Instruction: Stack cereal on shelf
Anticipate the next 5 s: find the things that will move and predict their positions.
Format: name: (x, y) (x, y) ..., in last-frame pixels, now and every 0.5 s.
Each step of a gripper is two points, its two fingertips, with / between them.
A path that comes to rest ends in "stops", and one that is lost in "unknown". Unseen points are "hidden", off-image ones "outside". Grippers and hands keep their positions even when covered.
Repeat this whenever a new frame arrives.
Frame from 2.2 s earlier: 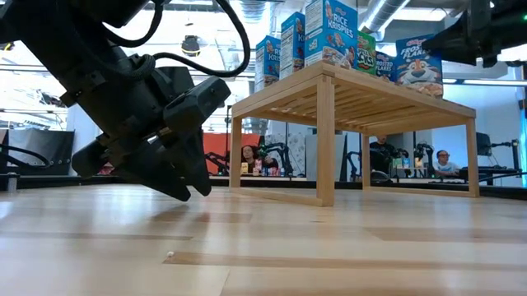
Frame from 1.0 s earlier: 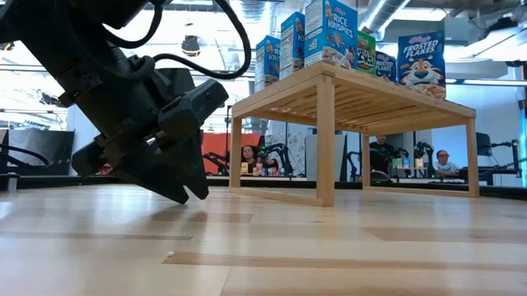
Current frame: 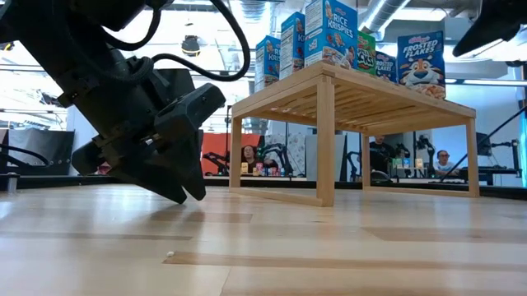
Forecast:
blue Frosted Flakes box: (422, 66) (420, 66) (417, 66) (416, 67) (415, 67) (414, 66) (414, 66) (411, 66) stops
robot's left gripper: (189, 198)/(205, 196) (190, 195)/(206, 192) (191, 195)/(206, 192) (191, 194)/(206, 192) (192, 192)/(208, 190) (193, 190)/(209, 188) (194, 190)/(209, 188) (196, 189)/(211, 187) (196, 189)/(211, 187) (194, 194)/(209, 191) (196, 189)/(213, 184)
robot's right gripper: (454, 62)/(454, 62) (446, 67)/(446, 67) (442, 70)/(442, 70) (429, 67)/(429, 67) (436, 76)/(436, 76) (431, 75)/(431, 75) (433, 77)/(434, 77) (425, 78)/(425, 78) (415, 79)/(415, 79) (409, 55)/(409, 55) outside

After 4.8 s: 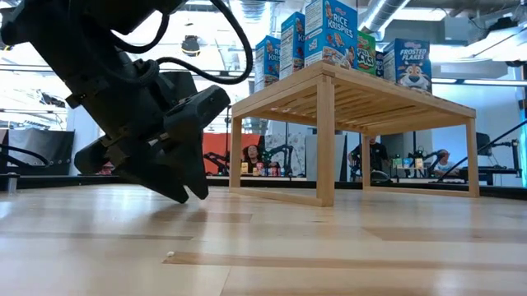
robot's left gripper: (190, 200)/(206, 197) (223, 78)/(233, 71) outside outside outside outside outside outside (129, 10)/(129, 10) (135, 63)/(135, 63) (130, 66)/(130, 66)
robot's right gripper: outside outside outside outside outside outside outside outside outside outside (456, 9)/(455, 10)

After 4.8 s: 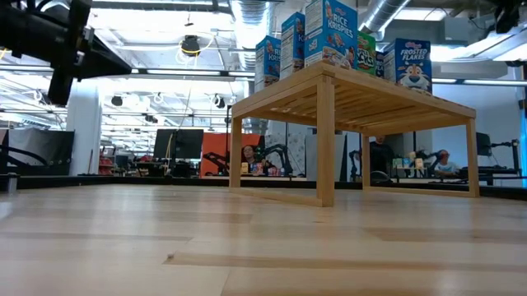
robot's left gripper: (133, 65)/(133, 65) (127, 59)/(127, 59) (123, 49)/(123, 49) (124, 66)/(124, 66) (123, 70)/(123, 70) (120, 84)/(120, 84) (119, 91)/(119, 91) (116, 94)/(116, 94) (108, 95)/(108, 95) (118, 49)/(118, 49) (111, 77)/(111, 77)
robot's right gripper: outside (447, 17)/(447, 18) (441, 17)/(440, 17) (444, 12)/(443, 13) (424, 57)/(423, 57) (422, 73)/(421, 74) (427, 81)/(427, 81) (428, 81)/(425, 84) stops

